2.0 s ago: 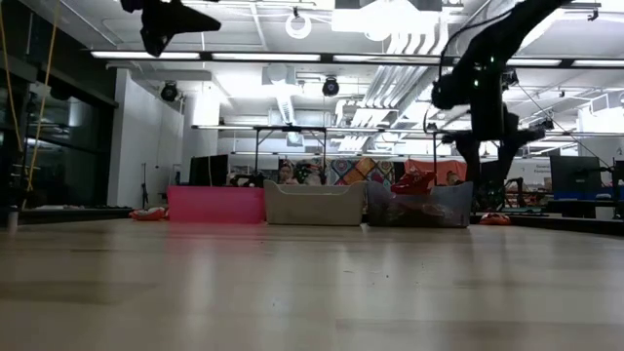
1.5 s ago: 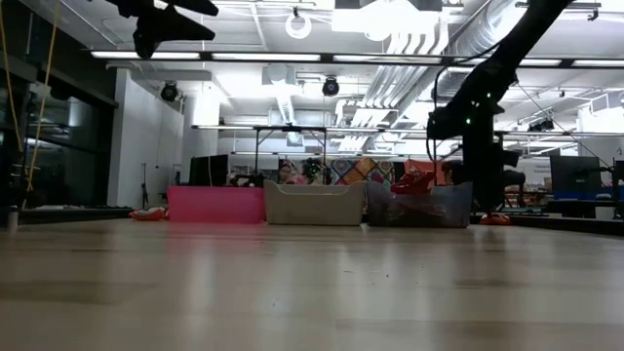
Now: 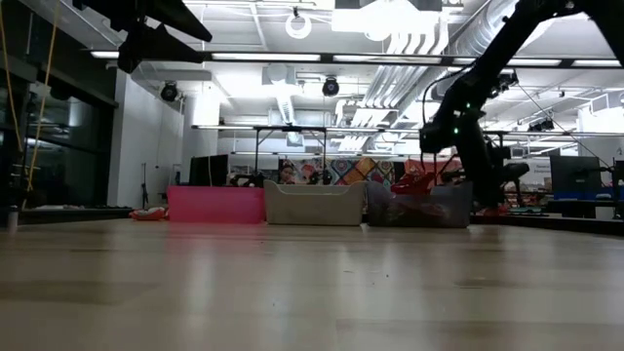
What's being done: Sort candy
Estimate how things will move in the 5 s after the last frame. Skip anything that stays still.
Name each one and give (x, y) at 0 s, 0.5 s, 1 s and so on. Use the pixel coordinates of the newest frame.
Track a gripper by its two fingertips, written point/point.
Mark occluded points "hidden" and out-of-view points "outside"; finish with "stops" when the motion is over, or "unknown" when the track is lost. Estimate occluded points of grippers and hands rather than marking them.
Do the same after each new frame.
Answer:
orange wrapped candy: (492, 209) (455, 135) (394, 64) hidden hidden hidden hidden (225, 181) hidden hidden hidden
robot's left gripper: (204, 60)/(211, 42) (200, 25)/(203, 5) (201, 16)/outside (202, 14)/outside (204, 16)/outside outside outside outside outside outside outside
robot's right gripper: (494, 209)/(496, 209) (466, 137)/(466, 137) (404, 74)/(404, 74) outside outside (283, 8)/(283, 8) (251, 113)/(251, 114) (241, 140)/(251, 145) (262, 92)/(268, 110) (344, 38)/(346, 67) outside

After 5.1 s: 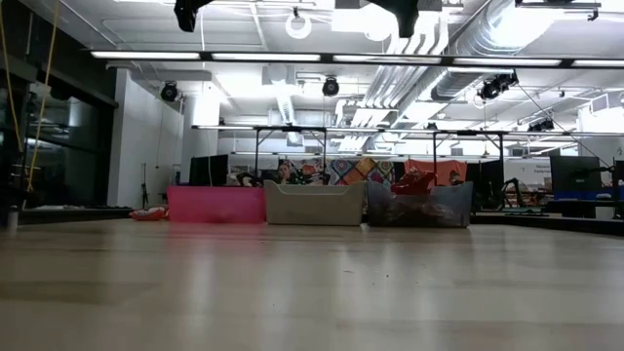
orange and white wrapped candy: hidden hidden hidden hidden hidden hidden (197, 4) (217, 38) (231, 96) (229, 143) hidden
robot's left gripper: outside outside outside outside outside (97, 43)/(96, 42) (199, 8)/(199, 8) (218, 16)/(218, 16) (236, 98)/(236, 98) (221, 151)/(230, 149) (242, 75)/(246, 55)
robot's right gripper: outside outside/(348, 5) (355, 10)/(355, 36) (355, 24)/(357, 47) (356, 27)/(358, 51) (356, 27)/(358, 51) (347, 17)/(353, 43) stops

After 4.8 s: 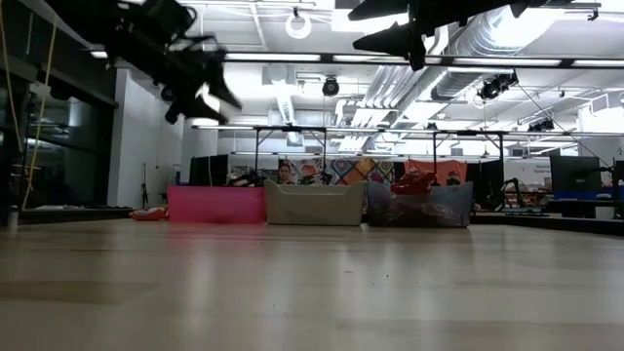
orange wrapped candy: hidden hidden hidden hidden hidden hidden (197, 3) (266, 12) (270, 11) (237, 105) hidden
robot's left gripper: (227, 124)/(240, 114) outside outside outside outside outside (200, 4)/(200, 3) (267, 11)/(267, 11) (274, 13)/(275, 12) (227, 113)/(230, 112) (212, 155)/(228, 153)
robot's right gripper: (348, 22)/(353, 46) (347, 19)/(353, 45) outside/(347, 5) outside/(347, 14) (354, 5)/(353, 34) (355, 14)/(354, 42) outside/(350, 28) outside/(345, 4) outside/(345, 5) outside/(346, 10) outside/(346, 10)

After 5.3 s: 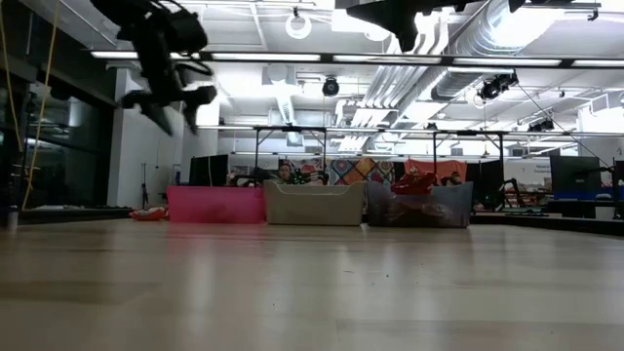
orange wrapped candy: (145, 214) (145, 214) (144, 214) (143, 213) (147, 206) (173, 173) (200, 140) (215, 120) hidden hidden hidden
robot's left gripper: (176, 135)/(197, 134) (140, 171)/(161, 174) (136, 194)/(146, 202) (139, 211)/(140, 219) (131, 201)/(131, 202) (192, 121)/(192, 121) (209, 90)/(209, 90) (213, 154)/(214, 154) (197, 161)/(207, 161) (157, 170)/(172, 171) (155, 197)/(172, 196)
robot's right gripper: outside/(346, 12) outside/(348, 23) (350, 12)/(352, 37) (349, 16)/(353, 41) (349, 17)/(353, 42) (349, 16)/(353, 41) (349, 14)/(353, 40) (348, 13)/(352, 38) (348, 12)/(352, 39) (348, 17)/(353, 42) (348, 18)/(353, 44)

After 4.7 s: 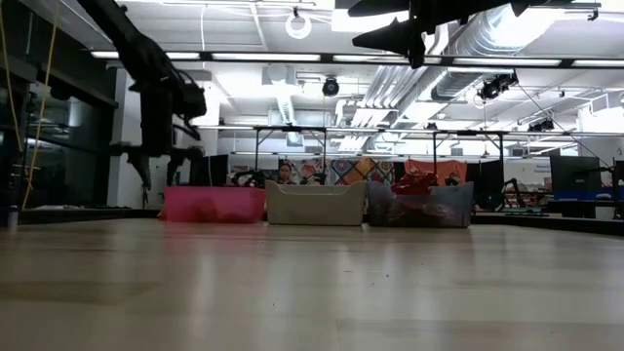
orange wrapped candy: (170, 214) (171, 213) (172, 212) (175, 198) (184, 165) (193, 131) (209, 93) (229, 51) (245, 46) (244, 133) hidden
pink plastic bin: (215, 205) (221, 205) (230, 205) (235, 205) stops
beige plastic bin: (315, 204) (319, 204) (326, 204) (331, 205) stops
translucent grey bin: (420, 206) (423, 206) (429, 206) (435, 206) stops
robot's left gripper: (150, 187)/(167, 188) (160, 198)/(177, 197) (178, 194)/(194, 193) (158, 198)/(175, 197) (162, 209)/(177, 209) (177, 173)/(178, 173) (222, 59)/(222, 59) (232, 19)/(232, 19) (243, 32)/(243, 32) (238, 142)/(240, 141) (235, 143)/(248, 131)
robot's right gripper: (348, 18)/(353, 43) (348, 18)/(353, 43) (349, 24)/(354, 48) (349, 24)/(354, 48) (349, 25)/(355, 49) (349, 25)/(355, 49) (348, 15)/(352, 42) outside outside/(346, 2) stops

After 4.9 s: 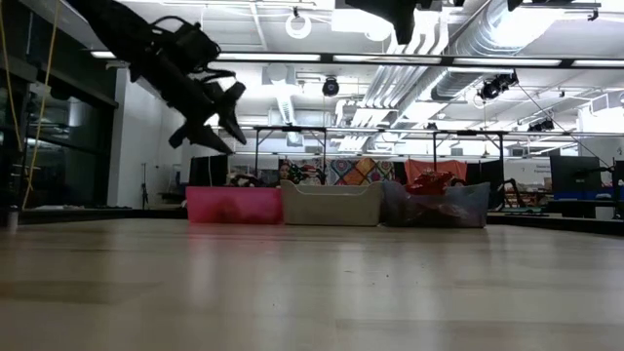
robot's left gripper: (232, 154)/(244, 146) (247, 23)/outside outside outside outside outside outside outside outside outside outside
robot's right gripper: outside/(345, 0) outside outside outside outside/(345, 10) outside/(346, 18) outside/(346, 18) outside/(347, 22) outside/(347, 22) (351, 5)/(349, 32) (351, 9)/(350, 35)

